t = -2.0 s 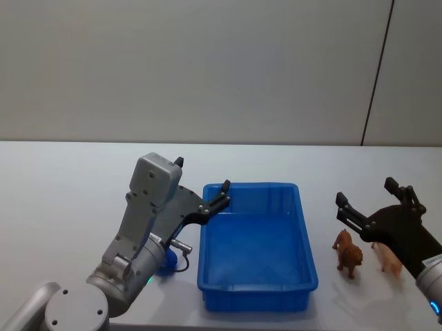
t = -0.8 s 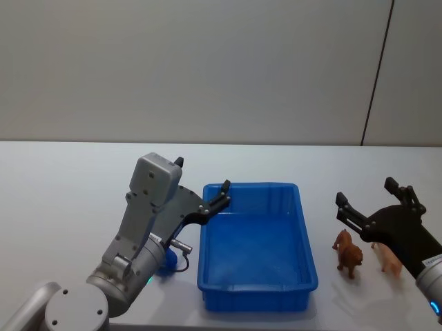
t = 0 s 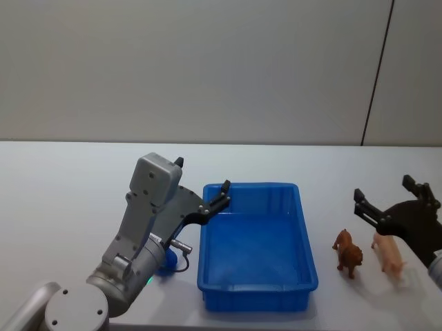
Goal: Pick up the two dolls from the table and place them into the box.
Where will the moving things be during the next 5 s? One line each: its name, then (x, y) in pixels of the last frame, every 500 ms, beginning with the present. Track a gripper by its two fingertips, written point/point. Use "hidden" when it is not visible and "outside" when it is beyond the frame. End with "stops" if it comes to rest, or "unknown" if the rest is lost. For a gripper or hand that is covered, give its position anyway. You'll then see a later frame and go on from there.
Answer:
pink toy pig: (388, 252) (388, 252) (388, 252) (388, 252) (388, 252) (388, 252) (388, 247) (382, 224) (369, 184) (322, 191) (296, 214)
robot's right gripper: (356, 196)/(401, 182) (379, 207)/(425, 193) (388, 238)/(432, 221) (386, 264)/(427, 245) (378, 272)/(418, 255) (371, 273)/(407, 260) (377, 262)/(394, 257) (378, 237)/(393, 233) (357, 196)/(372, 191) (316, 207)/(330, 200) (293, 230)/(307, 221)

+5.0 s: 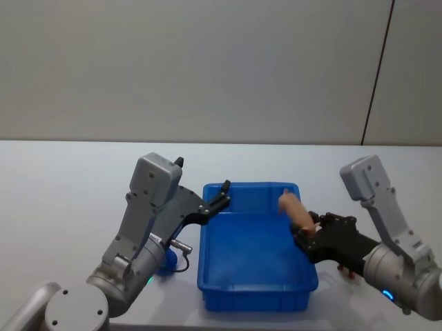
pink toy pig: (296, 214) (261, 256) (247, 273) (247, 273) (247, 273) (247, 273) (247, 273) (247, 273) (247, 273) (245, 275) (242, 276)
brown toy lion: (348, 253) (348, 253) (348, 253) (348, 253) (348, 253) (348, 253) (351, 241) (334, 220) (317, 199) (295, 208) (271, 223)
robot's right gripper: (293, 230)/(307, 221) (280, 243)/(310, 222) (304, 231)/(343, 210) (330, 238)/(369, 220) (331, 260)/(368, 241) (331, 268)/(358, 254) (341, 250)/(357, 242) (339, 209)/(357, 202) (310, 201)/(327, 193) (282, 227)/(312, 211) (288, 224)/(328, 203)

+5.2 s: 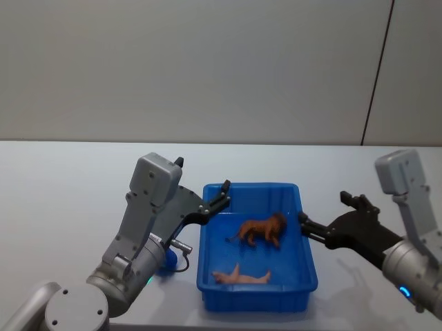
round blue toy: (164, 261) (164, 261) (164, 261) (164, 261) (164, 261) (164, 261) (164, 261) (164, 260) (164, 259) (164, 259) (161, 248)
robot's left gripper: (179, 160)/(223, 181) (179, 160)/(223, 182) (169, 175)/(214, 197) (152, 205)/(197, 224) (140, 234)/(183, 252) (133, 245)/(172, 264) (131, 241)/(167, 261) (139, 236)/(172, 256) (157, 234)/(182, 253) (171, 237)/(182, 246) (175, 236)/(180, 240)
robot's right gripper: (299, 219)/(338, 199) (319, 216)/(357, 196) (325, 216)/(364, 196) stops

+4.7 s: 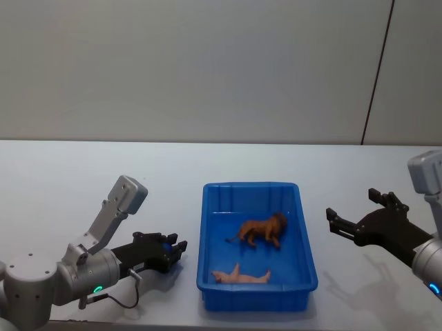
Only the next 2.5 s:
round blue toy: (163, 255) (161, 244) (158, 226) (176, 198) (209, 180) (228, 213)
robot's left gripper: (173, 238)/(181, 243) (175, 234)/(179, 238) (169, 212)/(172, 214) (189, 184)/(191, 186) (224, 166)/(227, 168) (246, 152)/(260, 167)

